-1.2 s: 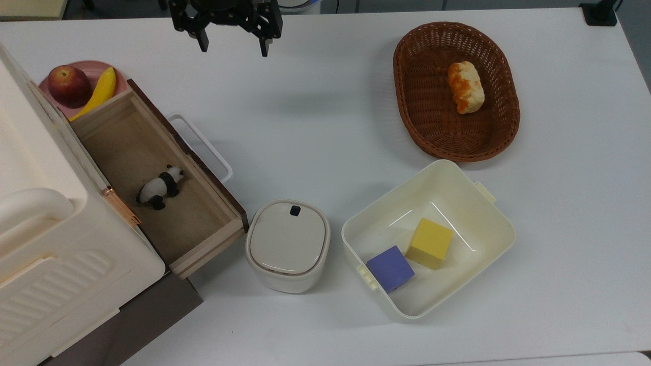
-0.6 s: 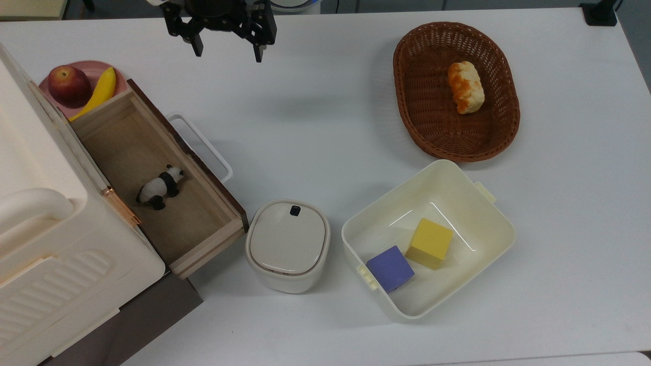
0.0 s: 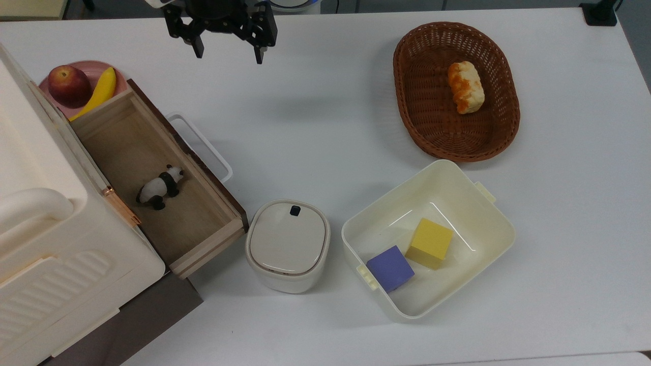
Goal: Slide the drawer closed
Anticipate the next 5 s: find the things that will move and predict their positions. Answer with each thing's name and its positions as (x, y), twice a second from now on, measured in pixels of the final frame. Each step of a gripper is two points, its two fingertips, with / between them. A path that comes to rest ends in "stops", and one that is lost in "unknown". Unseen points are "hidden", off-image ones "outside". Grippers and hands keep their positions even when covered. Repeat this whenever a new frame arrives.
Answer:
wooden drawer with white handle: (156, 178) (156, 178) (156, 178) (156, 178) (156, 178) (155, 179) (152, 181) (140, 189) (118, 204) (100, 216) (91, 223)
toy panda: (161, 188) (161, 188) (161, 188) (161, 188) (161, 188) (160, 189) (157, 191) (145, 199) (124, 210) hidden hidden
gripper: (204, 55)/(258, 60) (199, 57)/(253, 63) (222, 67)/(237, 69) (230, 78)/(230, 78) (229, 130)/(229, 130) (223, 136)/(223, 137) (211, 140)/(211, 141) (195, 149)/(195, 149) (176, 157)/(176, 158) (153, 164)/(153, 165) (137, 163)/(137, 164)

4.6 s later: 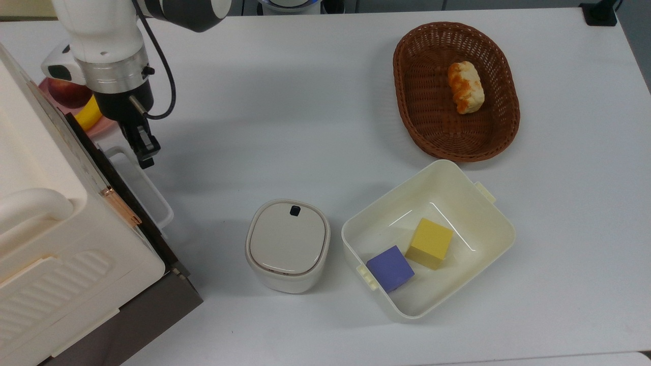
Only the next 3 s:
gripper: (147, 165)/(147, 166) (137, 163)/(137, 164) (151, 168)/(151, 168) (254, 180)/(254, 181) (263, 96)/(276, 97) (221, 57)/(279, 55) (189, 30)/(248, 33)

